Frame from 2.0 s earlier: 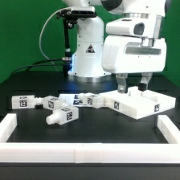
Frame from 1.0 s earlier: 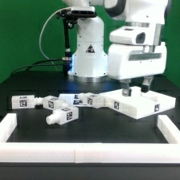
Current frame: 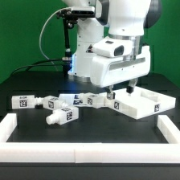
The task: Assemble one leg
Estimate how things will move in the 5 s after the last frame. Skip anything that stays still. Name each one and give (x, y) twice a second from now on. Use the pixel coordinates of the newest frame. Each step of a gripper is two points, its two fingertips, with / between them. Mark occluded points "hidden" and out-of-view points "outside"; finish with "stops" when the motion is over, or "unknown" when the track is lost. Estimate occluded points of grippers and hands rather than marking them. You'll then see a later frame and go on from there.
white square tabletop: (138, 102) (138, 102) (140, 99) (143, 95) (134, 86) (124, 77) (112, 80) (104, 95) (109, 107) (116, 119) (122, 123)
gripper: (113, 98)/(128, 93) (113, 109)/(130, 104) (118, 110)/(127, 107) (125, 97)/(126, 97) (111, 81)/(113, 81) (100, 77)/(102, 77) (78, 82)/(80, 82) (65, 98)/(68, 98) (65, 102)/(67, 102) (72, 120)/(75, 120) (81, 124)/(84, 124)

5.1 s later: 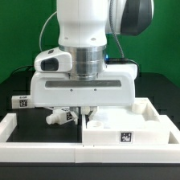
white square tabletop: (123, 123) (130, 118) (133, 129) (134, 133) stops
gripper: (81, 124)/(84, 124) (88, 119)/(91, 119) (93, 132)/(96, 132) (93, 138)/(96, 138) (89, 131)/(106, 131) (90, 108)/(121, 108) (93, 105)/(122, 105) (102, 94)/(130, 94) (103, 87)/(127, 86) (100, 87)/(123, 85) (98, 89)/(118, 88)

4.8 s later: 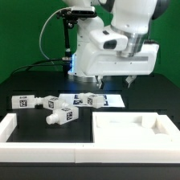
gripper: (102, 88)/(123, 87) (98, 89)/(118, 87) (93, 92)/(114, 91) (87, 94)/(107, 92) (87, 95)/(107, 93) (87, 98)/(104, 96) (92, 96)/(99, 95) (100, 92)/(100, 92) (93, 87)/(98, 87) (88, 87)/(108, 89) (82, 97)/(103, 100)

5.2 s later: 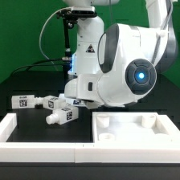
white table leg: (89, 101) (94, 100) (97, 89) (104, 83) (112, 77) (119, 75) (126, 74) (138, 74) (145, 76) (148, 79) (152, 89)
gripper: (83, 99)/(103, 101) (87, 99)/(100, 100) (95, 82)/(104, 83) (96, 82)/(106, 83) (109, 72)/(121, 73) (115, 71)/(128, 71) (119, 71)/(132, 70) (134, 66)/(148, 66) (136, 71)/(151, 70) (141, 73)/(156, 72) (143, 83)/(157, 83)

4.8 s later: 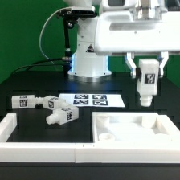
white table leg: (148, 81) (159, 101) (159, 105) (160, 113) (164, 119) (164, 122) (164, 122) (165, 122) (166, 122) stops
gripper: (140, 78)/(155, 78) (152, 99)/(167, 99) (151, 99)/(166, 99) (154, 107)/(168, 107) (158, 114)/(172, 114) (157, 117)/(171, 117) (155, 118)/(173, 118) (146, 113)/(178, 113) (144, 117)/(176, 118) (159, 117)/(178, 117) (162, 116)/(177, 118)

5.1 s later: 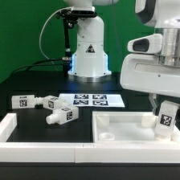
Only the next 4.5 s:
white table leg: (167, 122) (165, 123) (165, 123) (165, 123) (165, 123) (165, 124) (163, 124) (163, 124) (164, 125) (165, 125)
gripper: (162, 116)/(177, 119) (165, 115)/(174, 120) (161, 115)/outside (155, 116)/outside (155, 118)/outside (159, 118)/(175, 120) (155, 117)/(168, 121) (156, 116)/(162, 120) (152, 113)/(174, 119) (147, 113)/outside

